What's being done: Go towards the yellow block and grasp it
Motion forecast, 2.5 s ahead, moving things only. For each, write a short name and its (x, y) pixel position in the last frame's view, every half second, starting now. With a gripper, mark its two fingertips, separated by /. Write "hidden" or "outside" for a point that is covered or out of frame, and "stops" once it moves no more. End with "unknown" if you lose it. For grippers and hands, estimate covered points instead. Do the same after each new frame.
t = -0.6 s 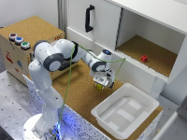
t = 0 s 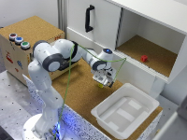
yellow block: (101, 85) (100, 80) (100, 75) (99, 74) (99, 80) (98, 85)
gripper: (104, 82)/(101, 81) (106, 72)/(102, 71) (104, 67)/(101, 65) (103, 71)/(99, 69) (102, 78)/(99, 77) (101, 84)/(98, 82)

